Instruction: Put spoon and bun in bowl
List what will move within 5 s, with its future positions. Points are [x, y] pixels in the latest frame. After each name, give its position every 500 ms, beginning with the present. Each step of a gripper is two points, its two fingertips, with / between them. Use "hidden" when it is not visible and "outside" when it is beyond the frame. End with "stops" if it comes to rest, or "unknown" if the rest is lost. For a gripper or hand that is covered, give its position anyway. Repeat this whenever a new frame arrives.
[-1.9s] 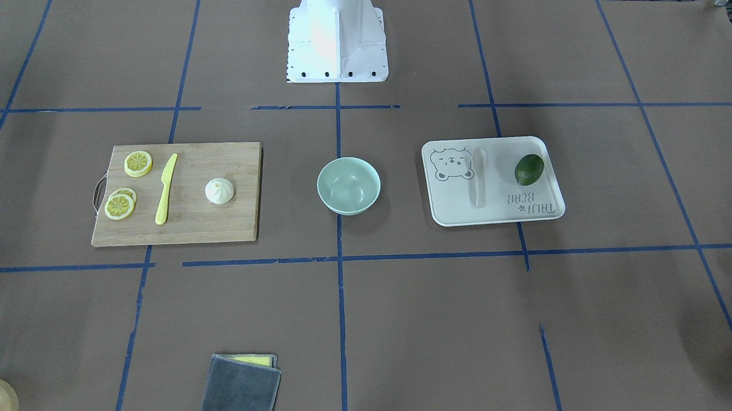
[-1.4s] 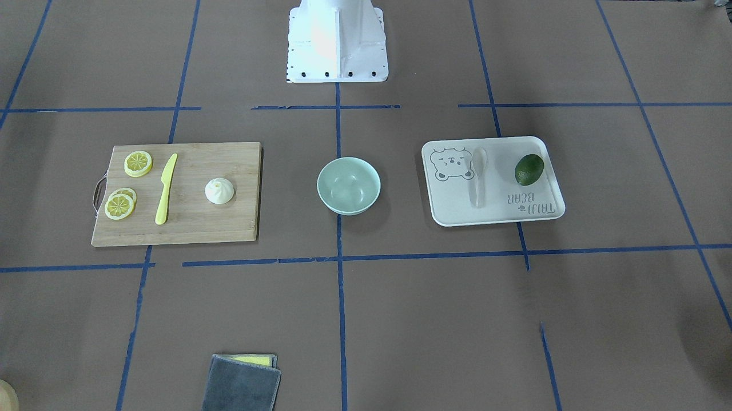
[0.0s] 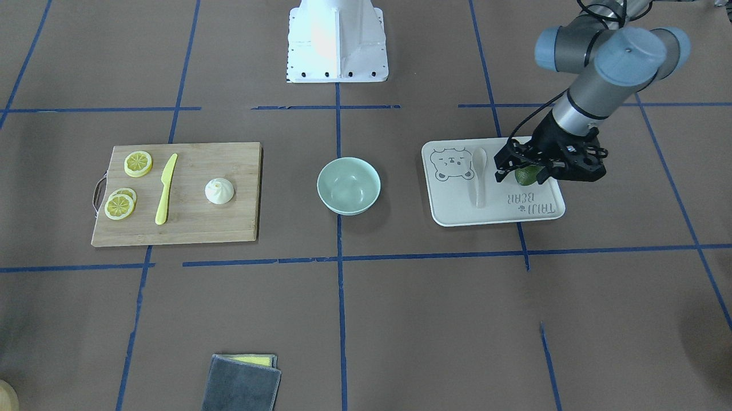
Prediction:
white spoon: [478, 177] [478, 177] [478, 177] [478, 177] [478, 177] [478, 177] [478, 176] [476, 169] [467, 173] [457, 177] [439, 184]
robot's left gripper: [539, 182]/[501, 179] [503, 187]/[468, 188] [496, 189]/[463, 190] [494, 190]/[465, 190] [490, 189]/[466, 190] [487, 189]/[466, 190] [478, 189]/[473, 189] [476, 177]/[473, 177] [462, 183]/[459, 183] [455, 190]/[452, 190] [448, 192]/[445, 192]
robot's right gripper: outside outside [26, 201]/outside [71, 205]/[25, 210] [113, 206]/[67, 211] [142, 205]/[97, 209] [167, 204]/[122, 208] [204, 202]/[160, 205] [246, 203]/[204, 204] [246, 205]/[206, 205] [239, 200]/[199, 199]

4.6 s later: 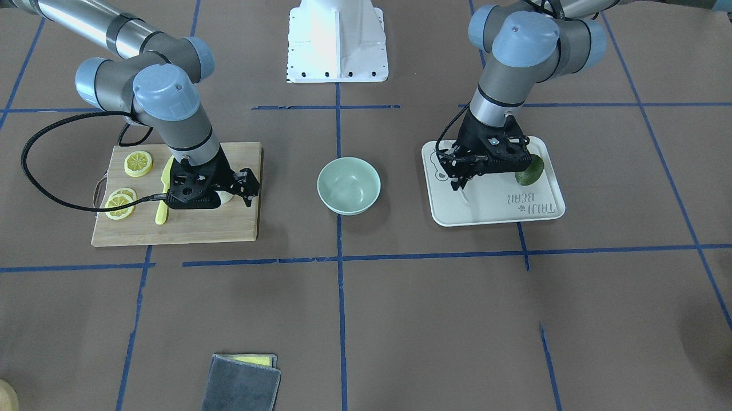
white spoon: [456, 177] [437, 185] [417, 193] [398, 202] [372, 193] [360, 191] [359, 196] stops
white bun: [220, 191] [220, 191] [220, 191] [220, 191] [211, 191] [208, 191] [212, 190] [231, 187] [297, 179] [334, 175] [355, 173]
robot's left gripper: [454, 191]/[452, 191] [447, 192]/[444, 192] [436, 199]/[433, 199] [403, 217]/[400, 218] [374, 213]/[371, 213] [361, 201]/[358, 201] [369, 200]/[356, 202] [410, 203]/[373, 207] [495, 205]/[451, 207] [585, 208]/[535, 208] [628, 211]/[574, 210]
robot's right gripper: [246, 205]/[205, 205] [238, 200]/[198, 199] [230, 199]/[212, 199] [225, 198]/[218, 198] [214, 197]/[209, 197] [214, 197]/[210, 197] [216, 197]/[211, 197] [244, 191]/[240, 191] [305, 182]/[301, 183] [347, 180]/[343, 181] [360, 175]/[353, 177]

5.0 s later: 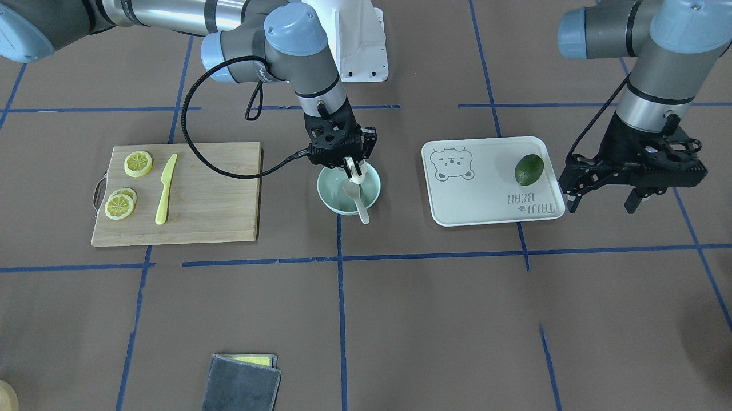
white bun: [355, 172] [356, 179] [358, 186] stops
robot's left gripper: [626, 211]/[573, 210] [656, 211]/[600, 209] outside/[677, 196] outside outside outside outside outside outside outside outside
robot's right gripper: [360, 175]/[353, 177] [373, 168]/[341, 178] [352, 164]/[308, 174] [267, 171]/[220, 181] [144, 193]/[90, 205] [15, 187]/outside outside outside outside stops

